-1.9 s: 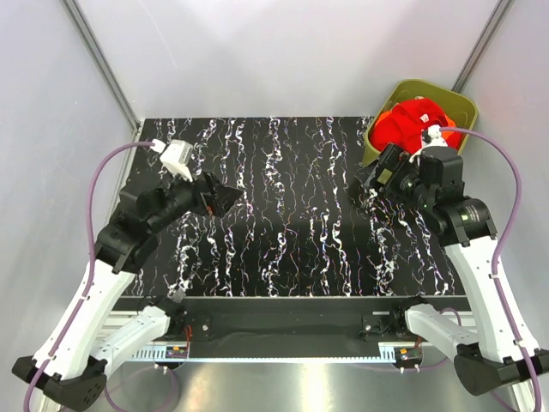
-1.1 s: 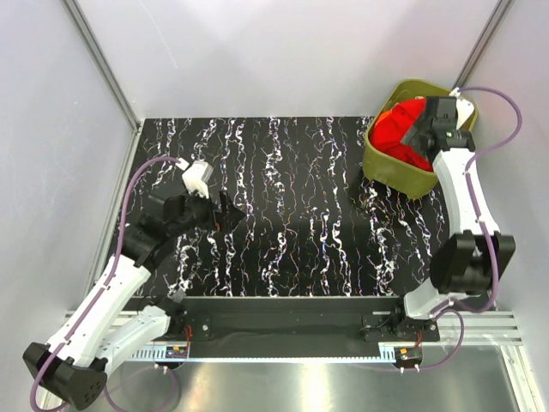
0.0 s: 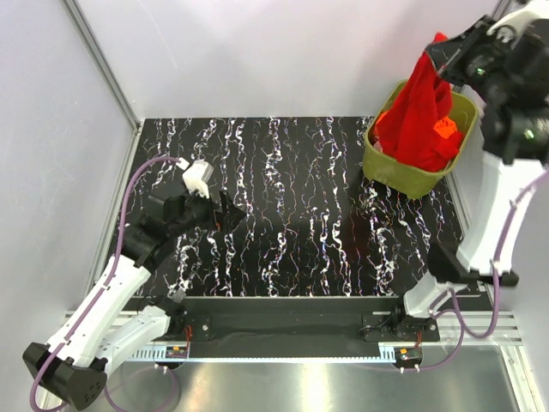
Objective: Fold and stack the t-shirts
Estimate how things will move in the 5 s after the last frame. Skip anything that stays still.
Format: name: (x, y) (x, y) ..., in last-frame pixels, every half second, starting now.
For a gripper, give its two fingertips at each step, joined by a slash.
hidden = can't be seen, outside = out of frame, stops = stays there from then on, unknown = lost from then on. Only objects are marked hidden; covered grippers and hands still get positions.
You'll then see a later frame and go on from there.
red t-shirt: (417, 118) (360, 172) (319, 223) (309, 221) (309, 221) (307, 221) (301, 221) (299, 221) (296, 218) (252, 168) (260, 185)
robot's left gripper: (219, 205)/(245, 212) (217, 199)/(242, 205) (221, 228)/(246, 226) (234, 242)/(255, 236) (249, 246)/(263, 241) (249, 243)/(249, 243) (217, 218)/(217, 218) (206, 220)/(206, 220) (207, 218)/(207, 218) (146, 114)/(146, 114) (146, 164)/(146, 164)
robot's right gripper: (429, 46)/(429, 46) (377, 63)/(377, 63) (287, 164)/(293, 167) (322, 198)/(330, 201) (328, 203)/(336, 206) (348, 223)/(355, 228) (353, 241)/(359, 247) (357, 261)/(364, 269) (358, 252)/(358, 252) (340, 114)/(340, 114) (362, 148)/(362, 148)

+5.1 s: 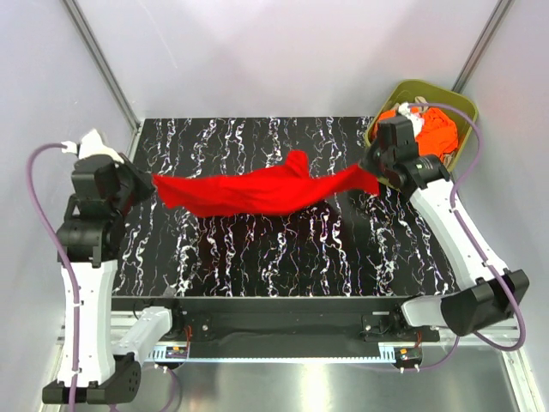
red t-shirt: (262, 190) (267, 209) (268, 221) (269, 225) (270, 225) (270, 225) (270, 225) (261, 218) (273, 205) (308, 214) (272, 190)
robot's left gripper: (148, 174)/(148, 174) (120, 151)/(120, 151) (160, 187)/(160, 187) (170, 190)/(170, 190) (178, 193)/(178, 193) (178, 193)/(178, 193) (178, 193)/(178, 193) (181, 185)/(181, 185) (144, 123)/(144, 123) (117, 157)/(117, 157) (134, 83)/(134, 83)
robot's right gripper: (363, 161)/(363, 161) (374, 142)/(374, 142) (316, 143)/(318, 144) (321, 210)/(327, 213) (302, 266)/(308, 270) (301, 270)/(307, 275) (303, 271)/(309, 276) (307, 250)/(307, 250) (392, 141)/(392, 141) (450, 153)/(450, 153) (359, 73)/(359, 73)

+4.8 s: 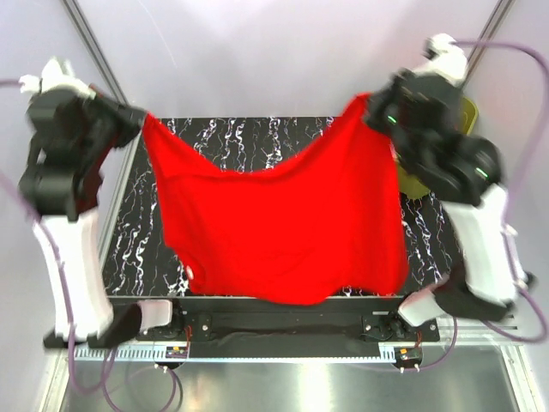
red t-shirt: (281, 215) (254, 145) (234, 191) (232, 218) (251, 210) (254, 194) (254, 191) (254, 195) (253, 202) stops
robot's left gripper: (140, 110)/(140, 110) (104, 63)/(104, 63) (13, 134)/(13, 134) (4, 71)/(4, 71) (158, 83)/(158, 83) (184, 107)/(184, 107) (174, 120)/(174, 120) (169, 134)/(169, 134) (174, 159)/(174, 159) (175, 187)/(175, 187) (175, 193)/(175, 193)
robot's right gripper: (372, 96)/(372, 96) (379, 82)/(379, 82) (442, 147)/(442, 147) (422, 103)/(422, 103) (338, 112)/(338, 112) (326, 122)/(326, 122) (332, 119)/(332, 119) (333, 127)/(333, 127) (338, 145)/(338, 145) (339, 159)/(339, 159) (340, 162)/(340, 162)

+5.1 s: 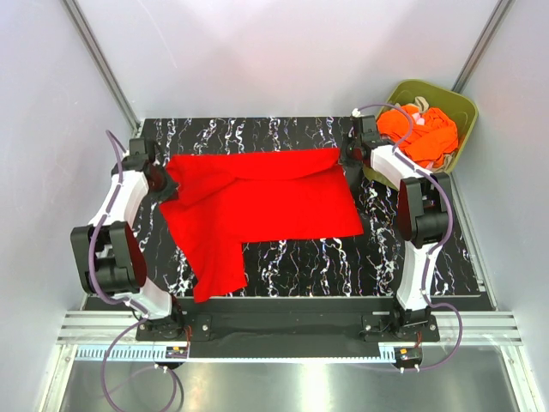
robot's left gripper: (176, 197)/(176, 197) (183, 213)/(183, 213) (181, 209)/(181, 209) (185, 216)/(185, 216) (191, 216)/(193, 215) (162, 178)/(166, 175) (166, 178)/(166, 178) (167, 177)/(167, 177) (161, 168)/(161, 168) (169, 168)/(169, 168) (167, 173)/(167, 173)
robot's right gripper: (340, 163)/(340, 163) (343, 164)/(343, 164) (345, 165)/(345, 165) (346, 164)/(349, 164) (309, 168)/(316, 170) (236, 195)/(247, 199) (205, 204)/(217, 207) (197, 210)/(207, 213) (206, 211)/(206, 211) (203, 204)/(203, 204) (212, 204)/(212, 204)

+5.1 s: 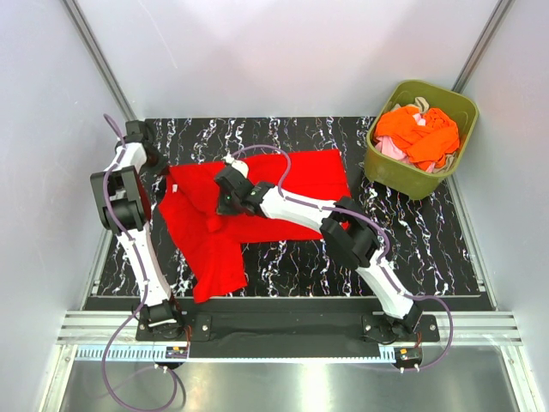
robot's left gripper: (166, 173)/(166, 173) (154, 163)/(158, 159) (170, 168)/(171, 167) (162, 167)/(167, 164) (168, 183)/(177, 177) (189, 228)/(200, 220) (201, 227)/(212, 219) (212, 219)/(213, 218) (200, 183)/(200, 183) (192, 173)/(192, 173) (191, 172)/(191, 172)
robot's right gripper: (218, 210)/(218, 210) (217, 211)/(217, 211) (217, 212)/(217, 212) (214, 210)/(216, 210) (233, 208)/(239, 208) (240, 203)/(245, 203) (241, 205)/(246, 206) (241, 204)/(246, 205) (237, 199)/(243, 200) (231, 199)/(235, 200) (217, 203)/(222, 204)

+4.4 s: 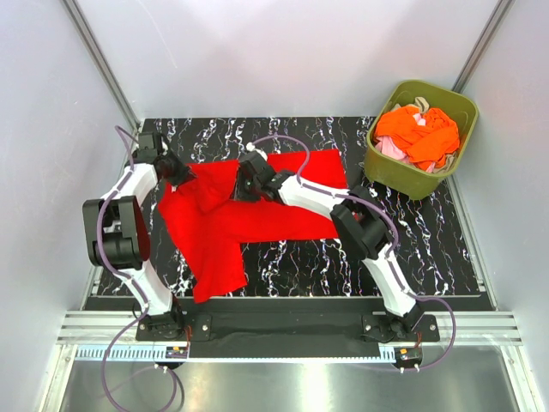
robot's left gripper: (194, 176)/(194, 176) (190, 171)/(190, 171) (190, 174)/(190, 174) (190, 174)/(190, 174) (191, 176)/(191, 176) (192, 184)/(192, 184) (203, 208)/(203, 208) (203, 222)/(207, 219) (198, 225)/(209, 218) (204, 231)/(214, 225) (211, 227)/(211, 227)
robot's right gripper: (232, 198)/(236, 198) (222, 202)/(227, 203) (212, 205)/(218, 206) (213, 204)/(216, 205) (218, 206)/(218, 206) (230, 204)/(230, 204) (244, 212)/(244, 212) (244, 211)/(244, 211) (245, 217)/(253, 217) (248, 219)/(255, 217) (248, 221)/(248, 221)

